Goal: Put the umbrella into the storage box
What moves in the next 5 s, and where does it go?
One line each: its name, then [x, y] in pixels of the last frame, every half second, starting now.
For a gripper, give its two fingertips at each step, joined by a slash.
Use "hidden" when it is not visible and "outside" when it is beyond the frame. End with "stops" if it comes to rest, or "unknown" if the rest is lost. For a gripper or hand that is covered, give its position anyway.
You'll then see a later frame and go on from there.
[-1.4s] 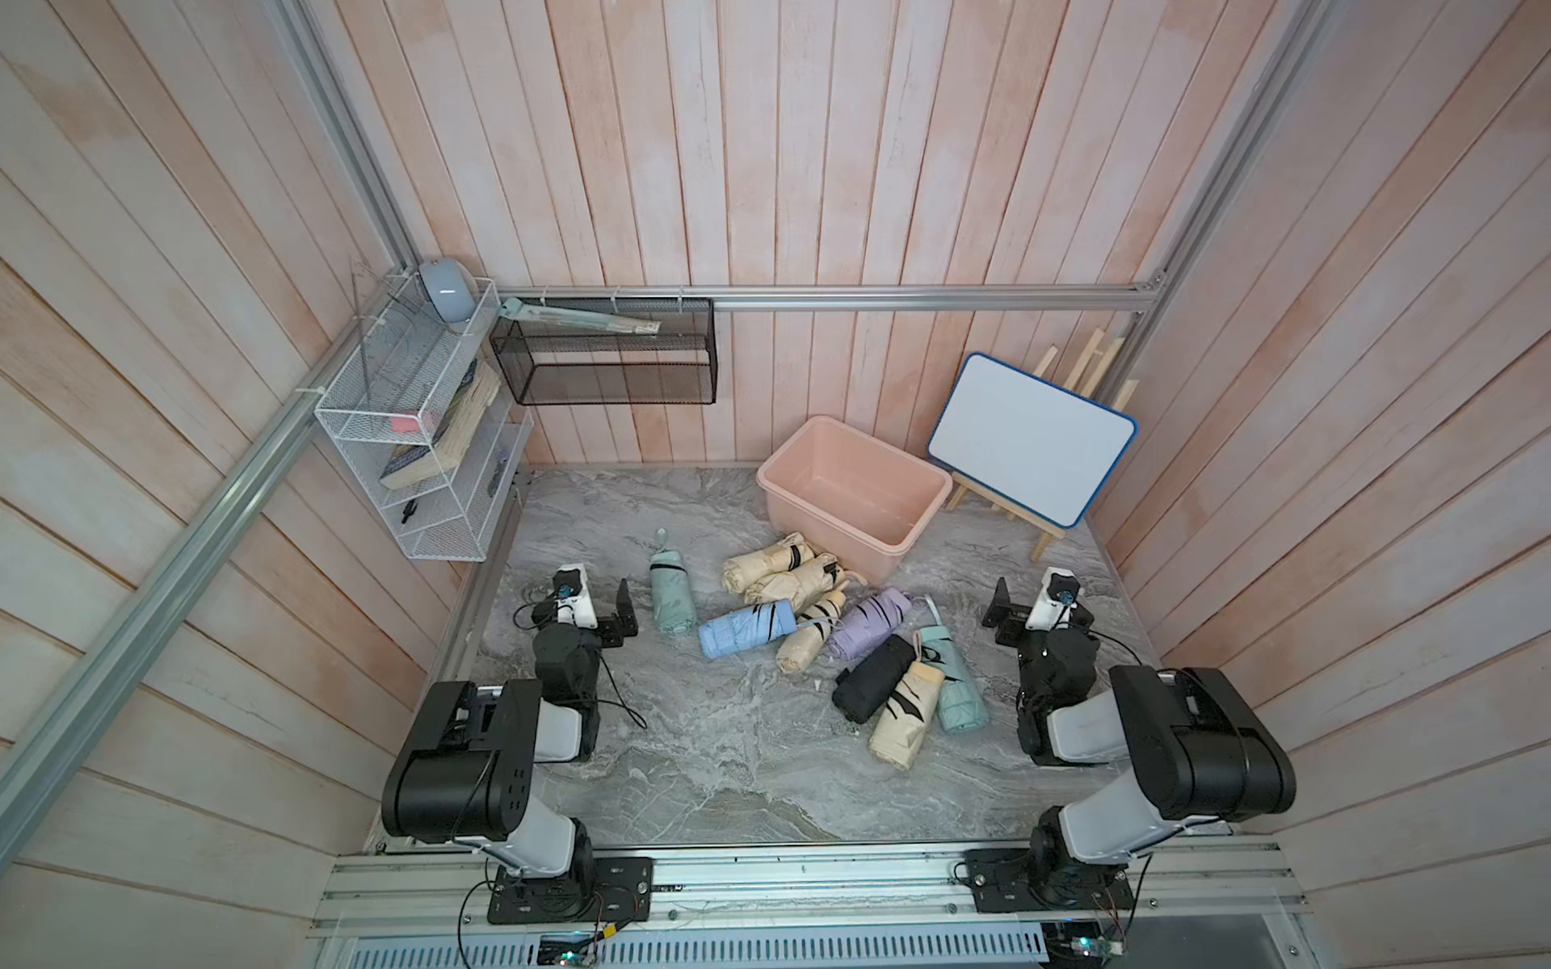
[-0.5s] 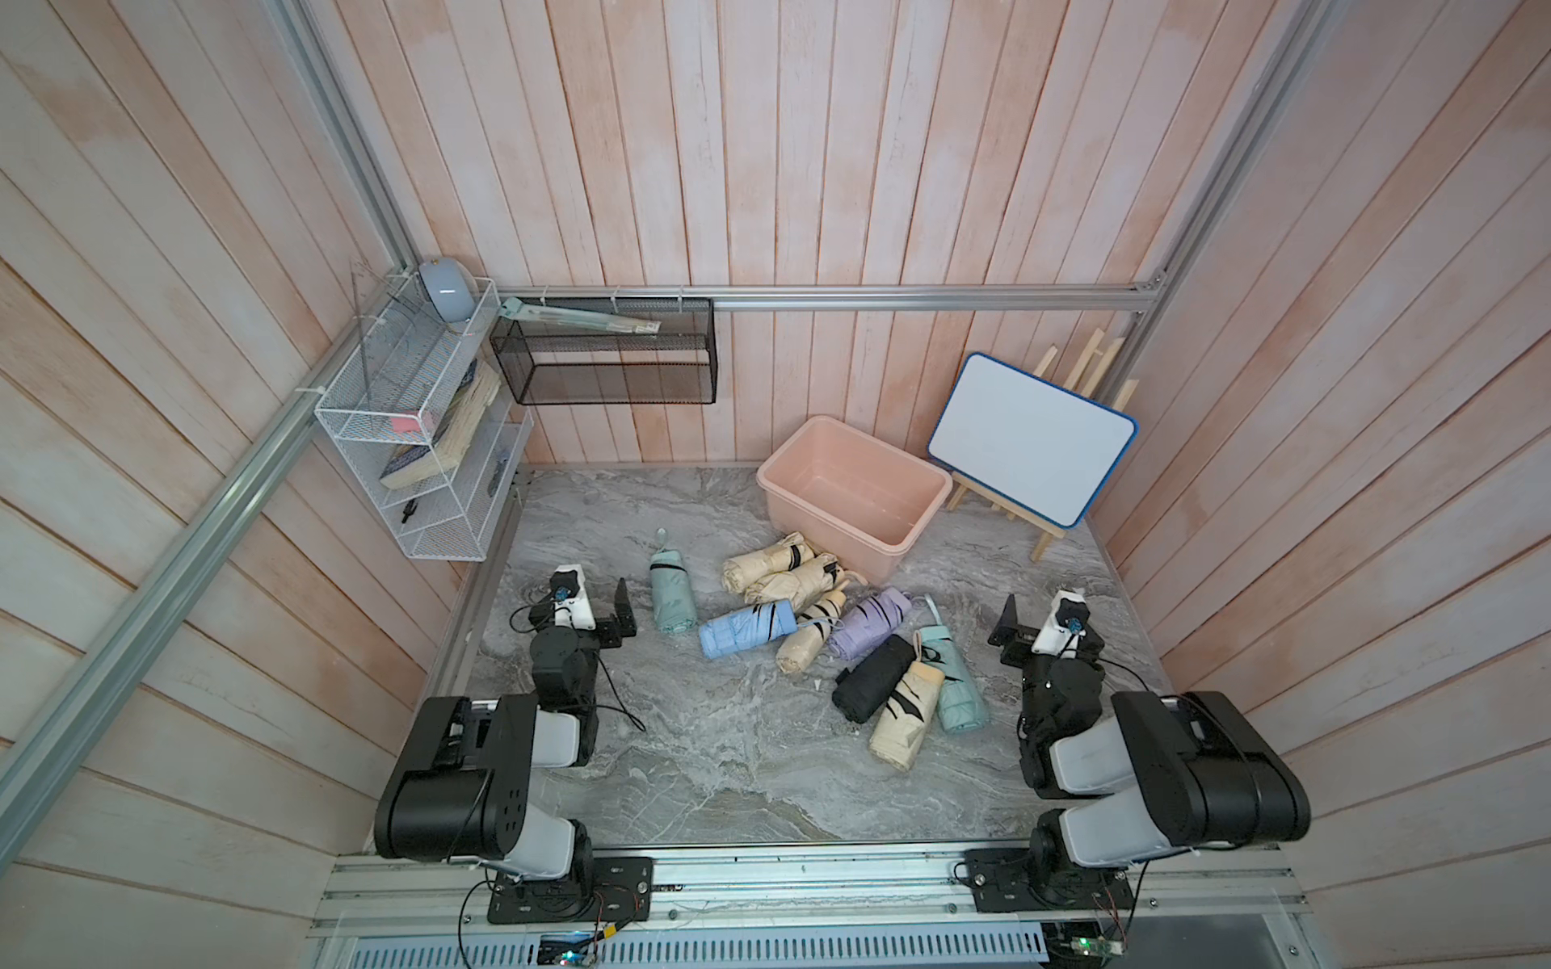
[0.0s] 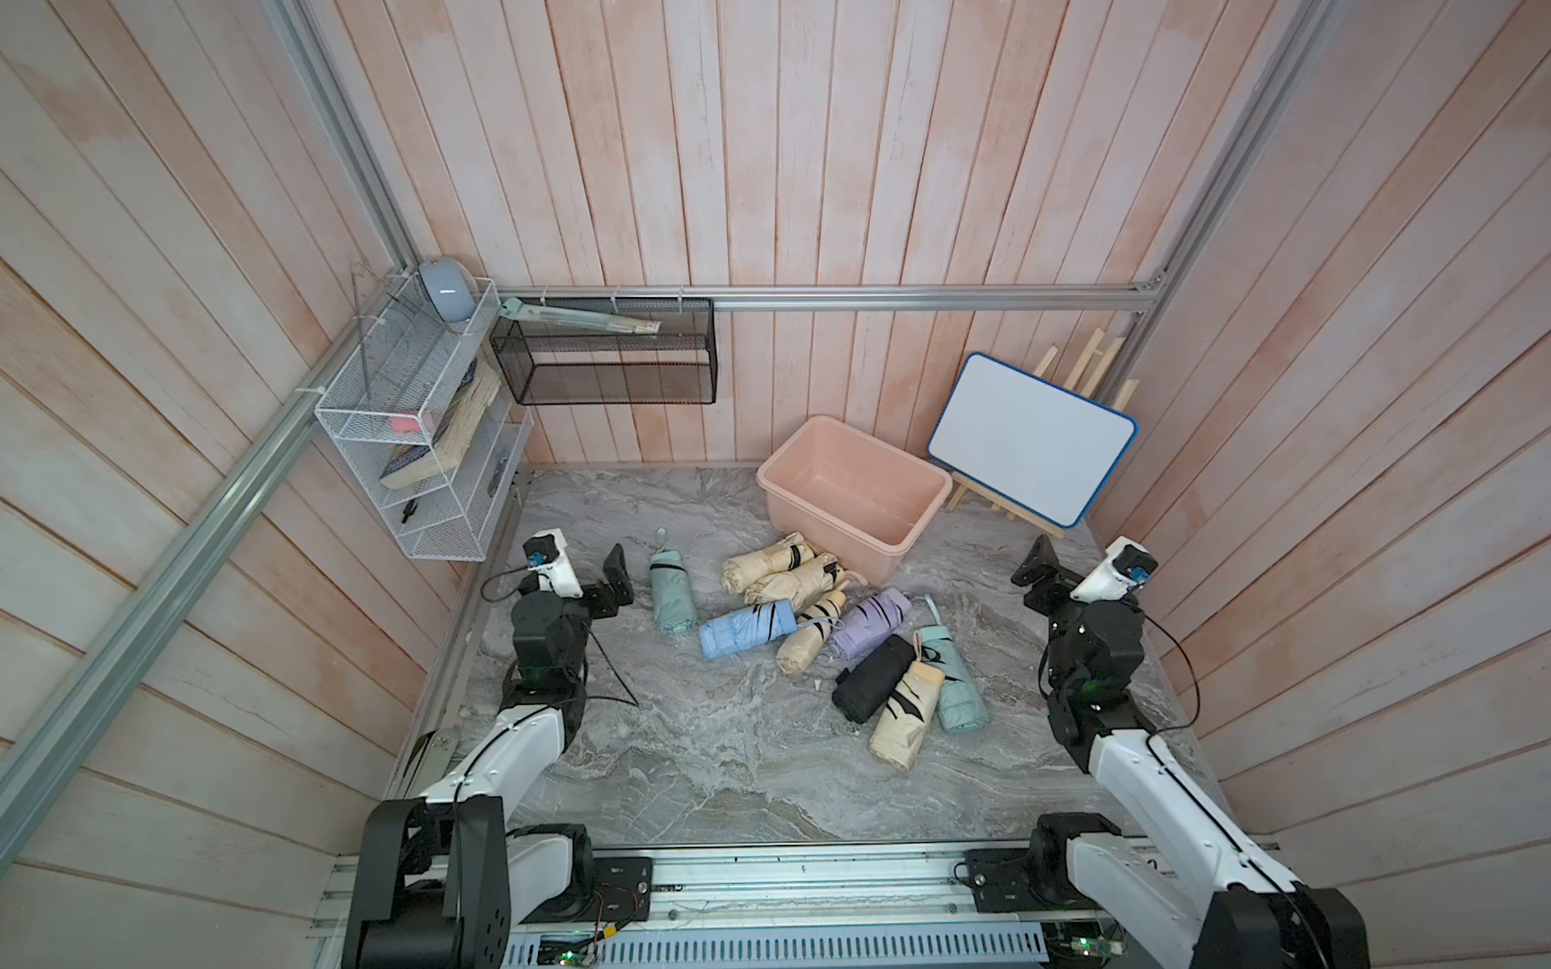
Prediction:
pink plastic storage box: [853, 497] [853, 497] [853, 497] [853, 497] [854, 497] [858, 482] [852, 474] [802, 557] [778, 703] [766, 715] [749, 711]
robot's left gripper: [560, 558]/[619, 548] [606, 578]/[657, 564] [601, 586]/[652, 564] [586, 596]/[637, 567] [573, 613]/[623, 577] [568, 620]/[617, 581] [566, 617]/[614, 577] [570, 625]/[616, 582] [560, 662]/[600, 611] [581, 662]/[621, 616] [587, 647]/[630, 605]
robot's right gripper: [1040, 537]/[1097, 566] [968, 509]/[1007, 539] [920, 490]/[955, 516] [917, 500]/[939, 515] [925, 503]/[931, 508] [932, 493]/[938, 498] [950, 470]/[957, 476] [898, 548]/[906, 552] [859, 662]/[867, 663] [845, 679]/[853, 680] [829, 674]/[838, 674]

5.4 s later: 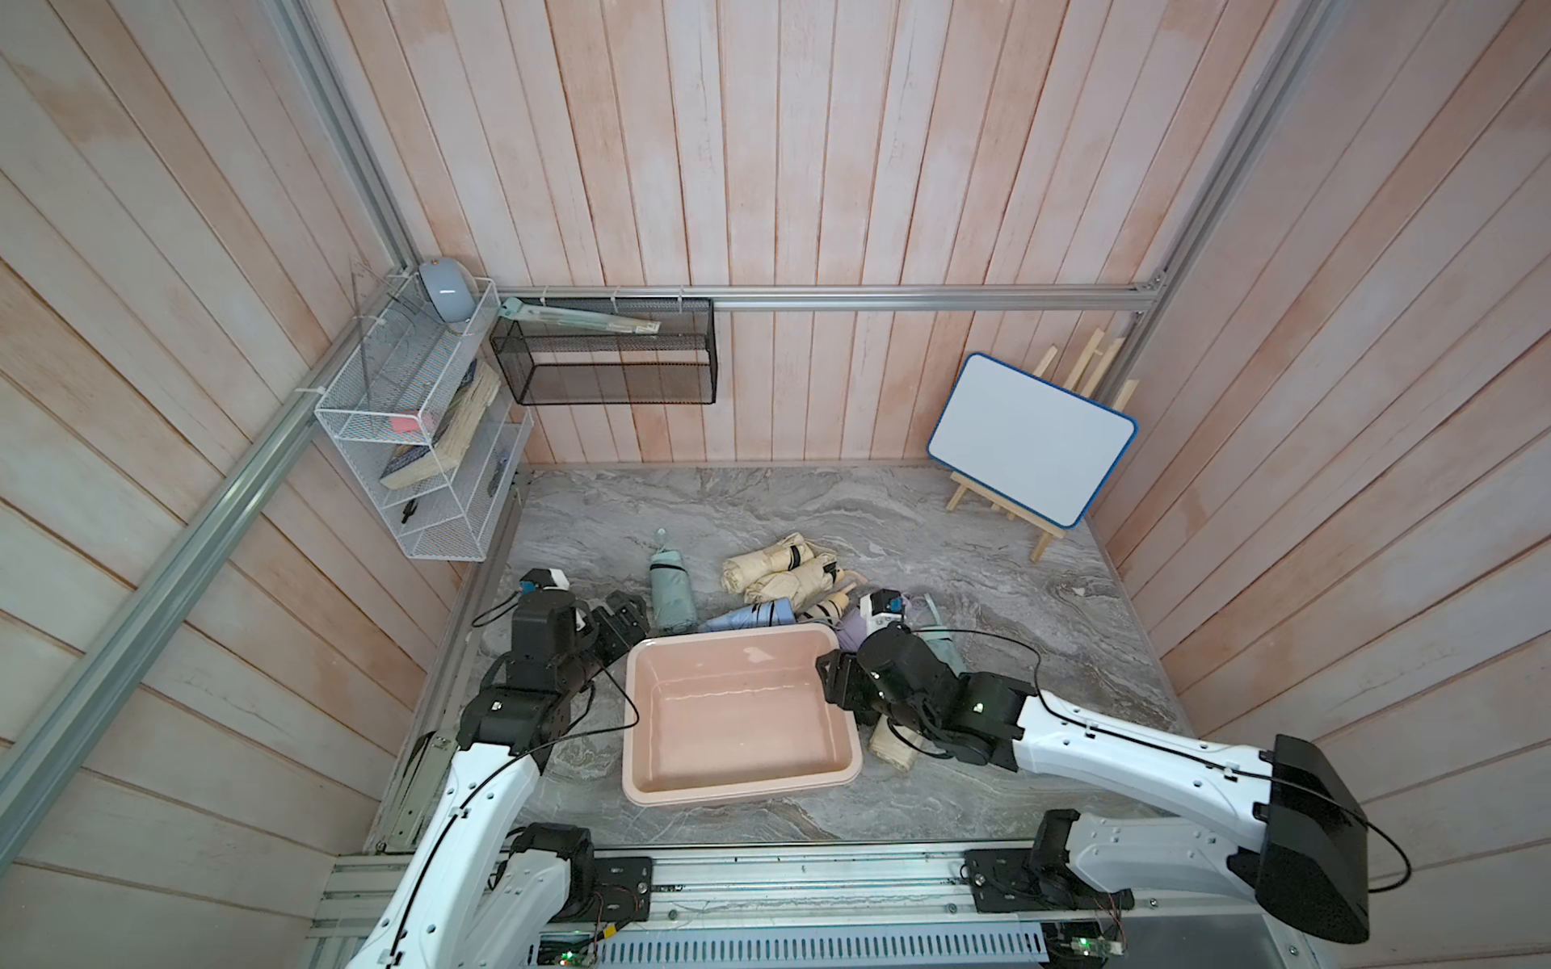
beige folded umbrella: [909, 712] [909, 712] [909, 713] [909, 715] [915, 711] [932, 702] [875, 682] [800, 664] [783, 703] [790, 722] [792, 727]
robot's left gripper: [595, 637]/[642, 602] [594, 667]/[644, 631] [599, 685]/[647, 651] [604, 688]/[651, 655] [606, 690]/[651, 659] [611, 691]/[655, 661] [615, 692]/[653, 667] [622, 706]/[652, 686] [637, 716]/[656, 702] stops
robot's right gripper: [818, 661]/[854, 664] [894, 674]/[937, 699] [889, 693]/[939, 721] [884, 711]/[931, 732] [895, 707]/[923, 721] [912, 700]/[940, 714] [871, 637]/[899, 646] [767, 665]/[794, 666] [757, 705]/[785, 705] [766, 718]/[795, 717] [776, 733]/[806, 730]

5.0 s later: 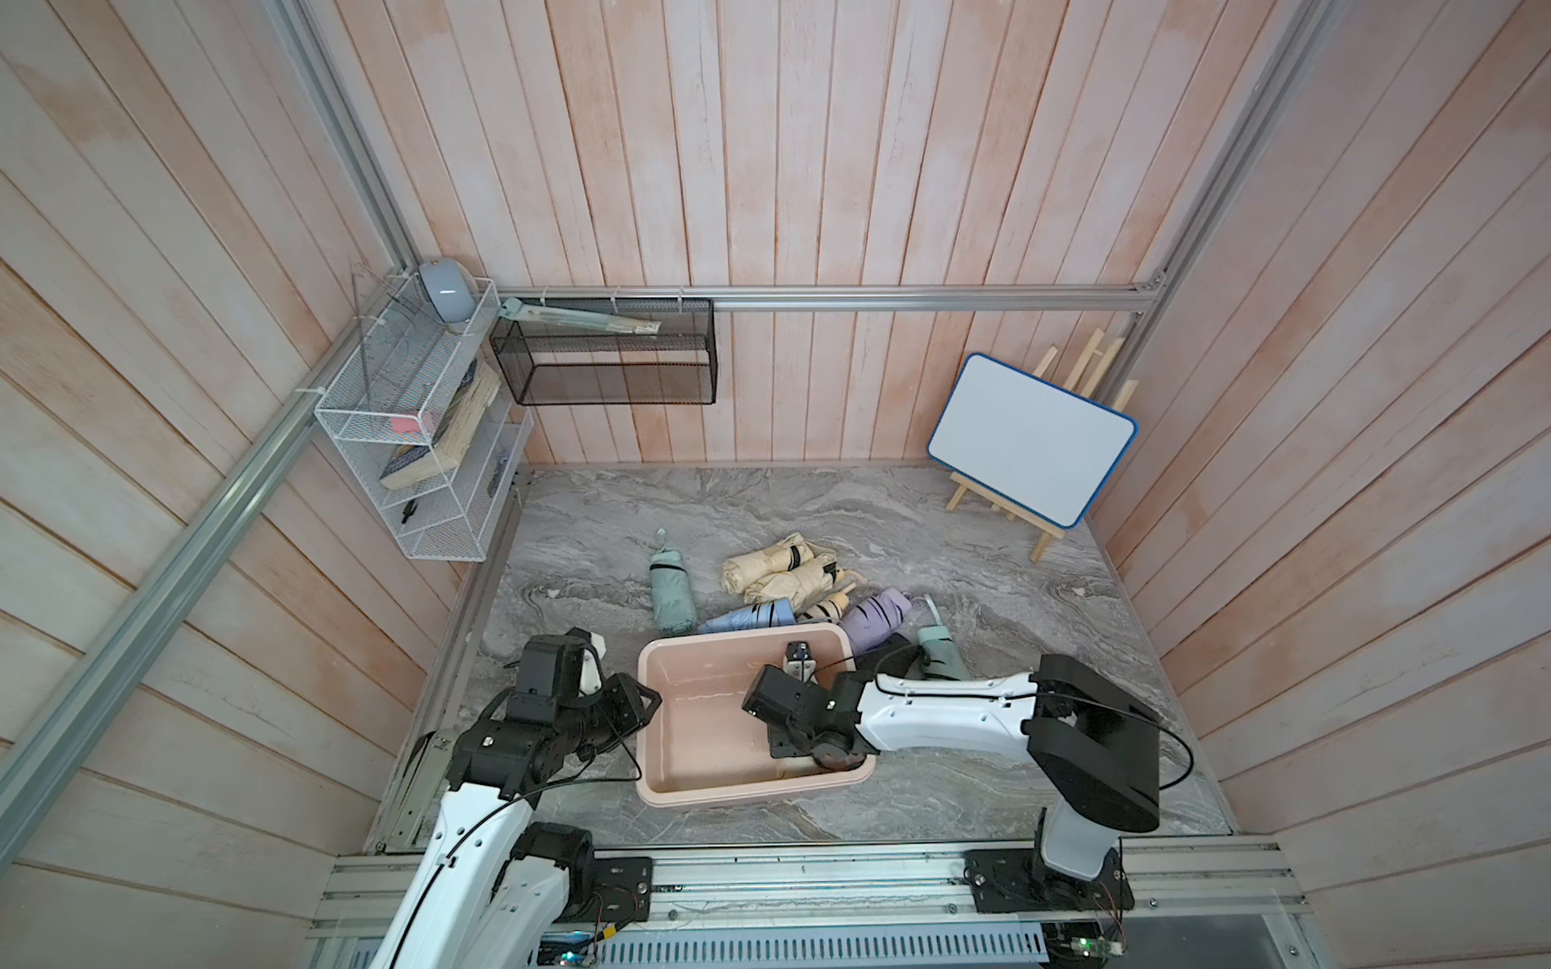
mint green folded umbrella: [950, 676] [950, 676] [950, 676] [950, 676] [950, 676] [950, 674] [945, 662] [918, 627] [853, 615] [798, 652] [777, 691]
robot's left gripper: [644, 710]/[660, 699] [638, 711]/[668, 691] [613, 682]/[660, 656] [616, 615]/[663, 598] [625, 603]/[669, 582] [618, 603]/[660, 578] [613, 636]/[654, 609] [609, 677]/[643, 647] [622, 710]/[649, 685] [646, 708]/[659, 697] [675, 708]/[687, 702]
robot's right gripper: [776, 733]/[806, 730] [759, 721]/[813, 716] [787, 619]/[839, 623] [931, 657]/[986, 663] [929, 680]/[981, 687] [924, 682]/[971, 685] [932, 672]/[963, 674] [924, 625]/[951, 636] [830, 617]/[855, 621] [766, 659]/[792, 659] [748, 699]/[777, 697]

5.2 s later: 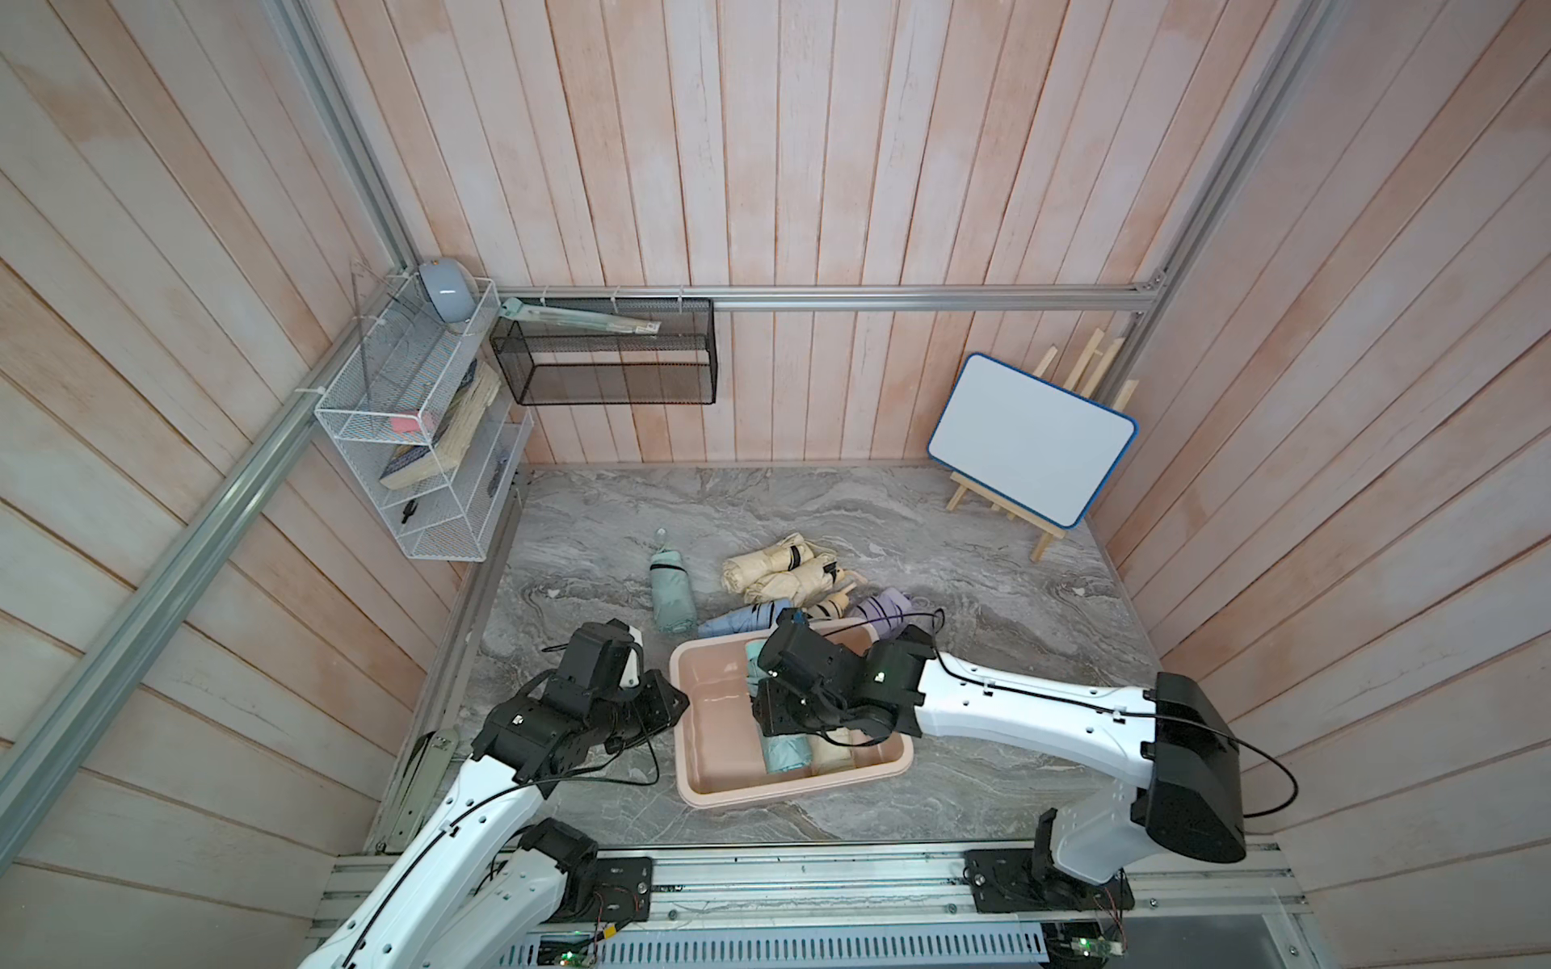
black folded umbrella: [902, 666] [902, 666] [902, 666] [902, 666] [902, 666] [901, 666] [899, 666] [899, 664] [906, 666] [916, 669] [935, 666]
robot's right gripper: [755, 711]/[785, 708] [766, 726]/[797, 724] [760, 732]/[809, 729] [753, 691]/[808, 690] [896, 603]/[937, 626] [917, 631]/[956, 665] [897, 650]/[936, 683] [883, 644]/[920, 673] [881, 650]/[914, 672] [895, 660]/[919, 676] [931, 647]/[955, 666]

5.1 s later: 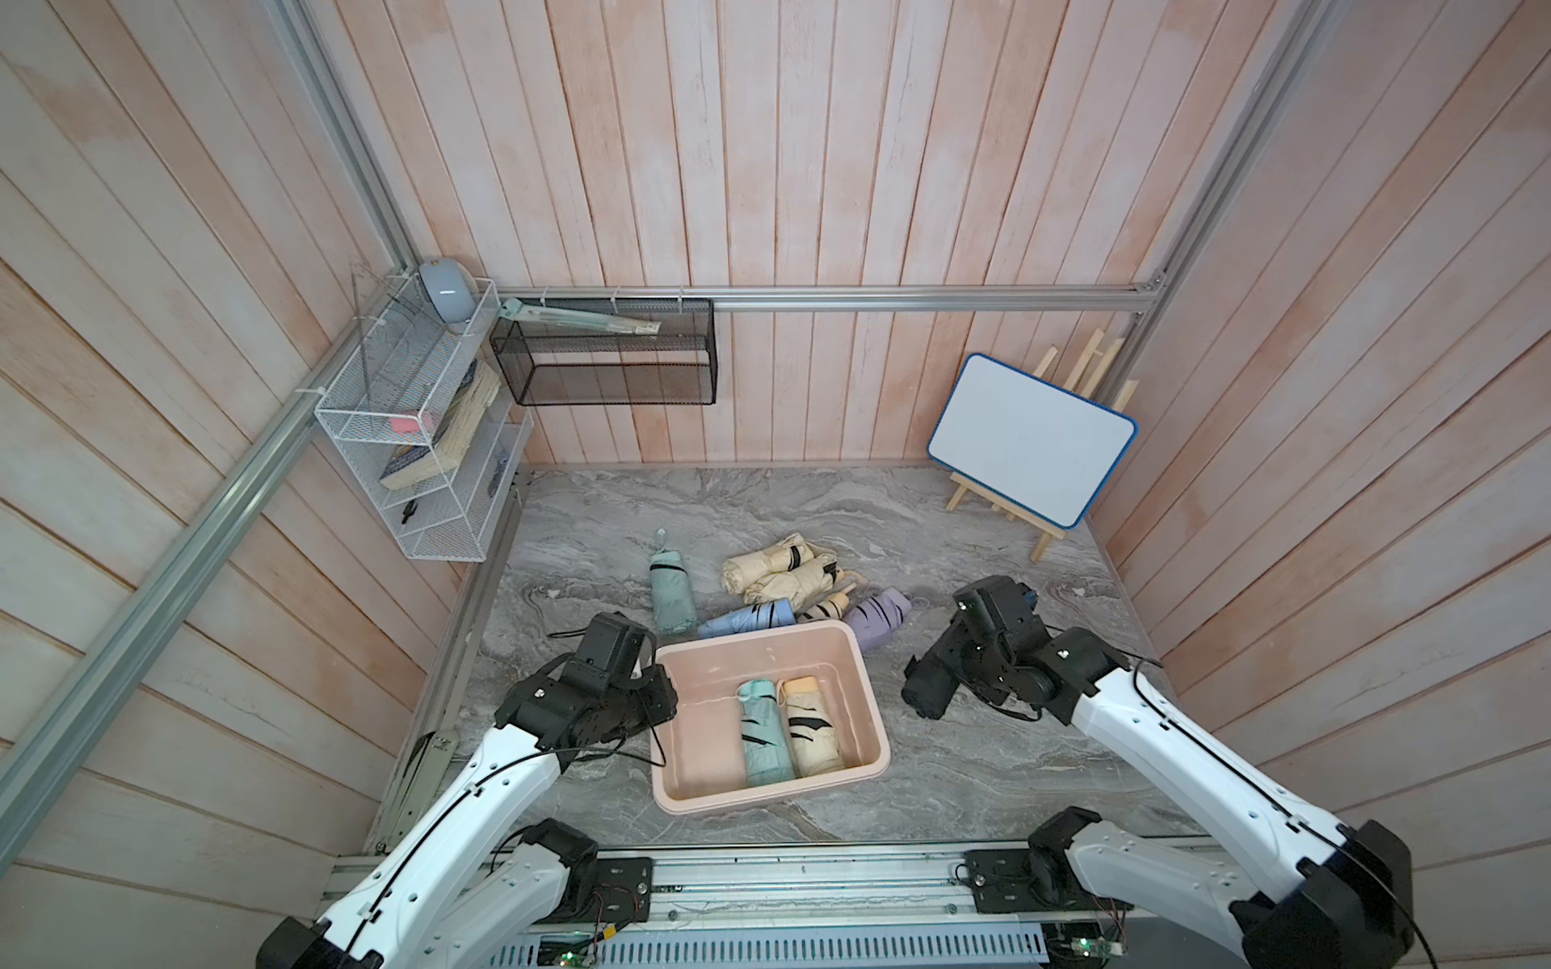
black folded umbrella: [943, 664] [914, 645] [841, 662] [761, 700] [756, 710] [751, 720] [748, 725] [746, 728] stops
robot's left gripper: [661, 704]/[676, 697] [679, 694]/[689, 690] [685, 693]/[713, 683] [677, 693]/[705, 681] [682, 700]/[693, 695] stops
robot's right gripper: [938, 645]/[962, 665] [926, 615]/[950, 633] [801, 647]/[827, 654] [741, 684]/[769, 686] [734, 714]/[762, 714] [734, 719]/[763, 718] [721, 714]/[769, 713] [747, 616]/[791, 621] [889, 564]/[922, 590] [881, 595]/[910, 627] [862, 611]/[882, 635]

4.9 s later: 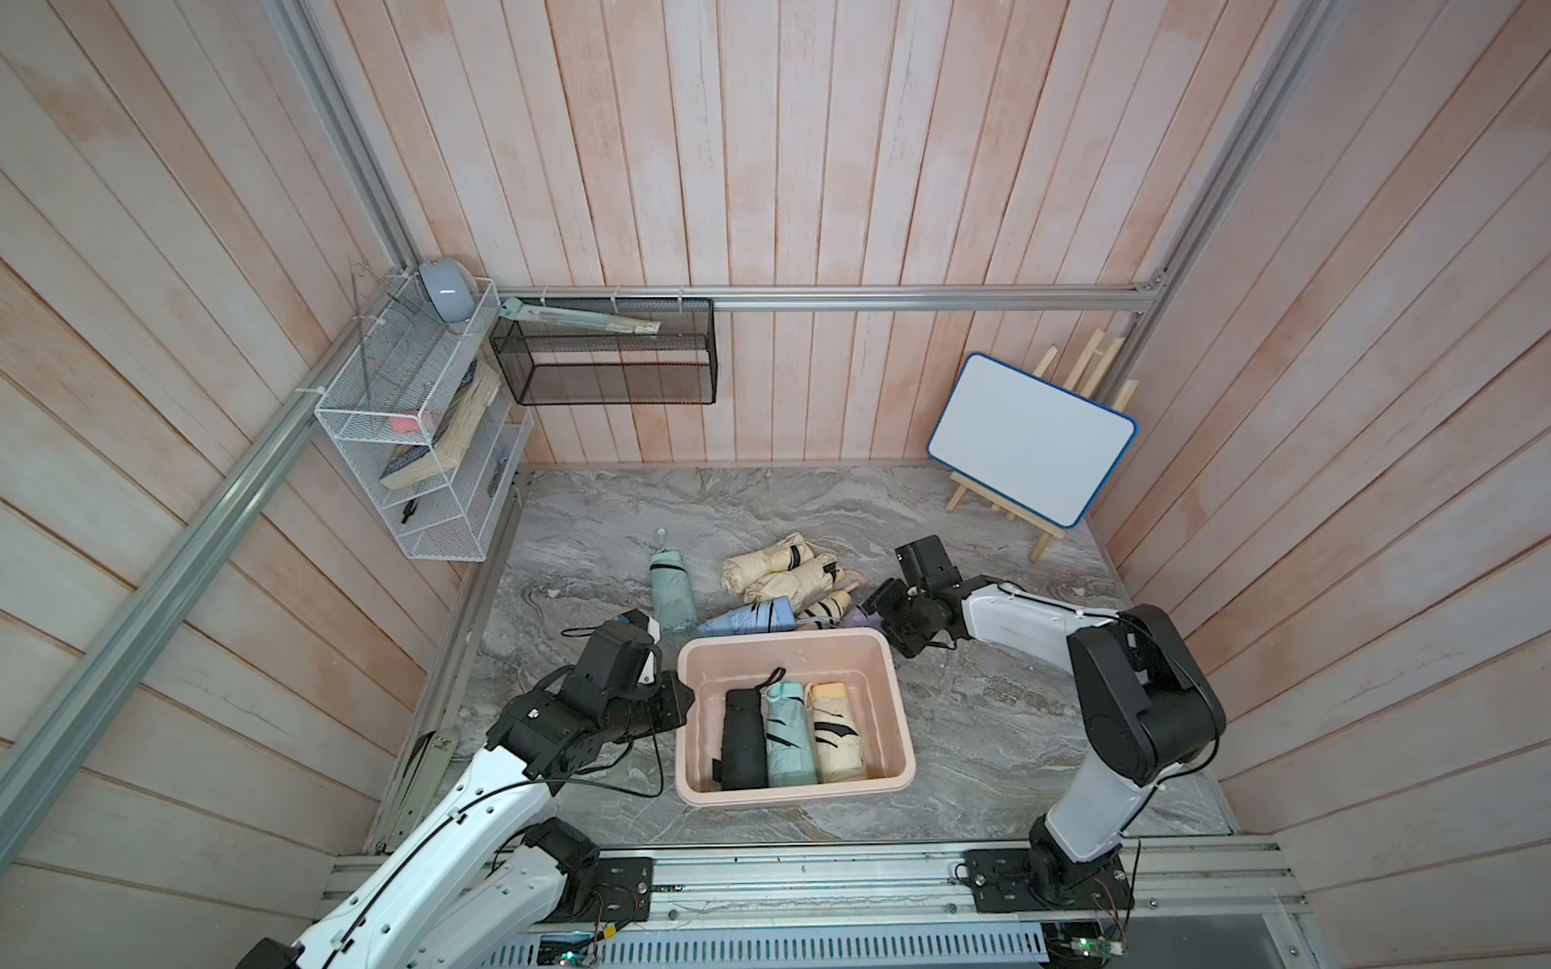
lavender folded umbrella: [868, 625] [872, 623] [945, 652] [943, 654] [943, 654] [943, 654] [942, 653] [942, 649] [948, 642] [940, 635] [933, 632]
robot's right gripper: [863, 609]/[887, 638] [867, 614]/[884, 630] [932, 637]/[961, 656] [919, 635]/[963, 660] [916, 631]/[960, 656] [917, 633]/[960, 658] [918, 633]/[962, 660] [921, 643]/[951, 662] [931, 630]/[958, 649] [919, 617]/[949, 633] [917, 616]/[947, 631]

